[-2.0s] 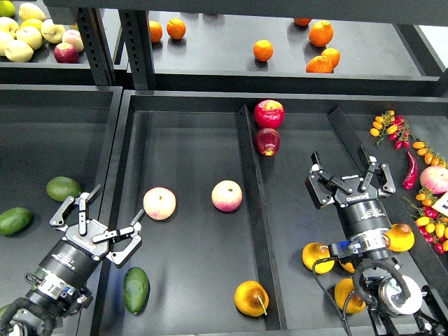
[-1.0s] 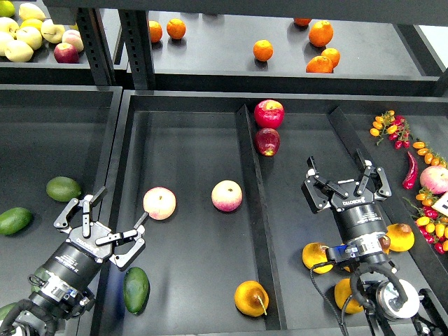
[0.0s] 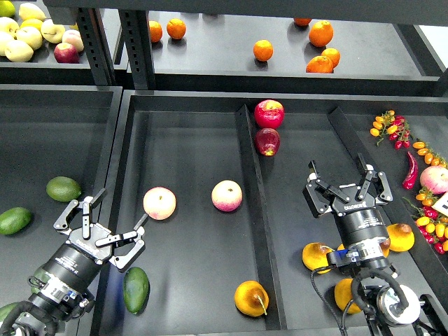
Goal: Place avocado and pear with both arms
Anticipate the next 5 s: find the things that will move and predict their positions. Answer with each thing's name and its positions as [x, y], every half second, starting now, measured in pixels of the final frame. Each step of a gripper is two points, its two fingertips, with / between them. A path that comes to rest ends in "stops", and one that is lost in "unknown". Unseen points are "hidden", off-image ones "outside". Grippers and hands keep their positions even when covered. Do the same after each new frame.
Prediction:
robot's left gripper: [112, 193]/[150, 217] [112, 193]/[150, 217] [101, 189]/[140, 210] [113, 117]/[151, 150] [177, 159]/[170, 205] [167, 236]/[130, 258] [154, 259]/[113, 267] [151, 267]/[111, 270] [149, 277]/[109, 280] [160, 277]/[121, 279] [157, 283]/[118, 286]

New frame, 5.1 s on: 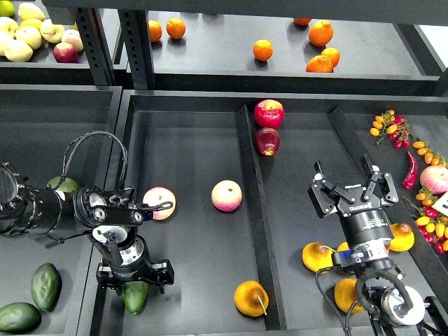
green avocado: [136, 290] [136, 291] [141, 292] [143, 271] [131, 227] [86, 199] [63, 229] [55, 251] [51, 259] [49, 258] [65, 269]
robot's left gripper: [155, 286]/[117, 288] [150, 285]/[116, 289] [145, 289]/[123, 292] [155, 279]/[140, 282] [134, 219]/[120, 223] [83, 192]/[68, 197] [65, 225]/[50, 231] [57, 248]/[40, 254] [53, 255]/[32, 262] [55, 252]/[28, 261] [62, 247]/[26, 257]
robot's right gripper: [358, 164]/[317, 169] [359, 164]/[318, 169] [359, 164]/[318, 169] [358, 164]/[318, 169] [358, 164]/[317, 169] [358, 164]/[317, 169] [366, 153]/[324, 158] stops

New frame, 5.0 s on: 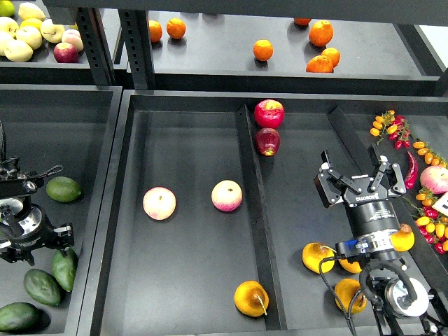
robot's left gripper: [60, 248]/[24, 258] [84, 216]/[49, 236] [98, 175]/[87, 211] [121, 160]/[141, 197] [117, 128]/[155, 157] [114, 137]/[153, 166] [118, 138]/[156, 168] [120, 140]/[158, 170] [124, 141]/[161, 172] [123, 146]/[160, 176] [123, 146]/[160, 176]
robot's right gripper: [366, 154]/[324, 158] [354, 156]/[313, 162] [316, 172]/[278, 183] [319, 192]/[286, 214] [311, 230]/[296, 269] [297, 268]/[294, 312] [279, 271]/[276, 314] [280, 274]/[276, 316] [268, 280]/[265, 321] [267, 283]/[264, 317] [261, 289]/[258, 313]

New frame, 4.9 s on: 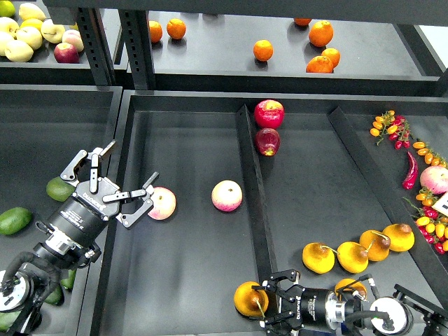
yellow pear: [251, 298] [251, 296] [251, 268] [288, 250] [312, 278] [316, 286] stops
robot's left gripper: [123, 146]/[160, 176] [123, 146]/[160, 176] [124, 147]/[161, 177] [128, 148]/[165, 179] [129, 149]/[166, 180] [130, 149]/[166, 180] [130, 149]/[166, 180] [130, 150]/[167, 180] [135, 152]/[170, 183] [130, 164]/[166, 194] [124, 183]/[158, 209]
robot's right gripper: [261, 289]/[258, 313] [261, 292]/[259, 308] [261, 264]/[258, 279] [302, 242]/[297, 255] [322, 272]/[318, 286] [330, 279]/[325, 294] [325, 276]/[316, 303] [327, 259]/[314, 294] [318, 147]/[288, 171] [307, 123]/[272, 143] [295, 170]/[264, 189]

